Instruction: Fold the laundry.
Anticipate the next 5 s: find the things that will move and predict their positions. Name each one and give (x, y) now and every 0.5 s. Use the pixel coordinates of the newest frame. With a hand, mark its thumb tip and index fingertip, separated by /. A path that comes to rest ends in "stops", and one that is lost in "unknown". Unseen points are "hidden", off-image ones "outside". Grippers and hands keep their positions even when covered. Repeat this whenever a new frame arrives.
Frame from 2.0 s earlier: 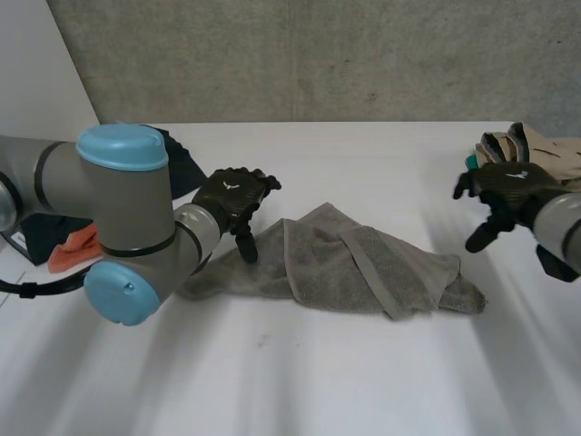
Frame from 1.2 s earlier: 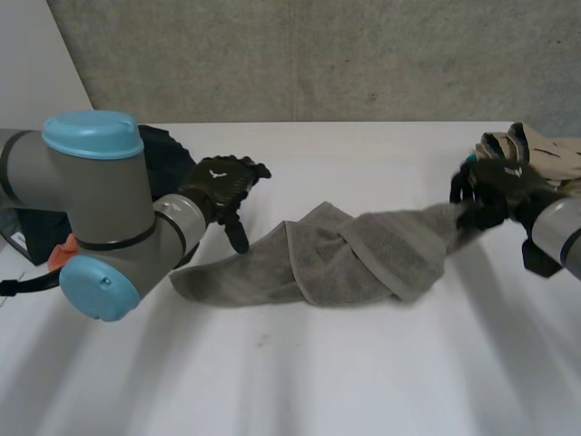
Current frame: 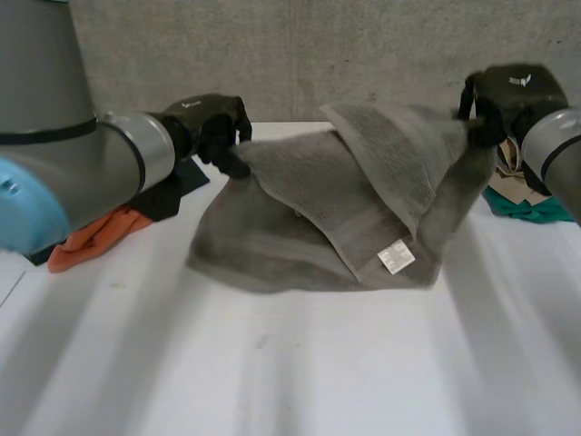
gray towel: (343, 204) (331, 241) (322, 238) (324, 242) (333, 244) (345, 245) (344, 227) (295, 163) (237, 132) (222, 162) (248, 166)
left robot hand: (243, 174)/(245, 145) (268, 257)/(280, 234) (274, 222)/(282, 194) (274, 242)/(288, 201) (245, 268)/(266, 225) (211, 287)/(234, 257) (201, 220)/(211, 205) (172, 136)/(180, 118) outside (182, 132)/(191, 114) outside
right robot hand: (472, 138)/(463, 118) (416, 177)/(420, 113) (424, 253)/(413, 196) (393, 229)/(388, 202) (391, 199)/(385, 185) (405, 176)/(396, 163) (439, 167)/(431, 155) (478, 143)/(472, 129) outside (363, 202)/(353, 141) (343, 212)/(336, 166)

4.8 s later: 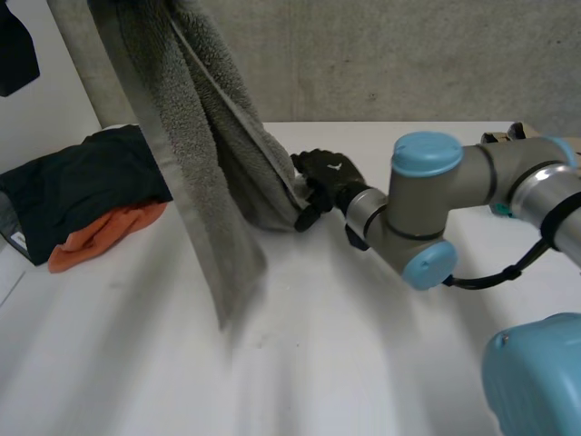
gray towel: (207, 145) (309, 197) (339, 114) (317, 135) (309, 197) (312, 202) (313, 207) (313, 209) (315, 202) (321, 164) (329, 85)
left robot hand: outside (143, 207)/(150, 189) outside (172, 182)/(175, 168) (169, 179)/(172, 165) (164, 174)/(168, 161) (156, 171)/(160, 157) (155, 172)/(158, 158) (151, 173)/(155, 159) (145, 173)/(150, 159) outside
right robot hand: (300, 227)/(296, 170) (408, 189)/(396, 160) (467, 85)/(460, 65) (439, 145)/(434, 124) (420, 229)/(410, 210) (431, 236)/(418, 219) (469, 225)/(448, 197) (463, 229)/(435, 203) (458, 213)/(438, 194) (472, 187)/(463, 171) outside

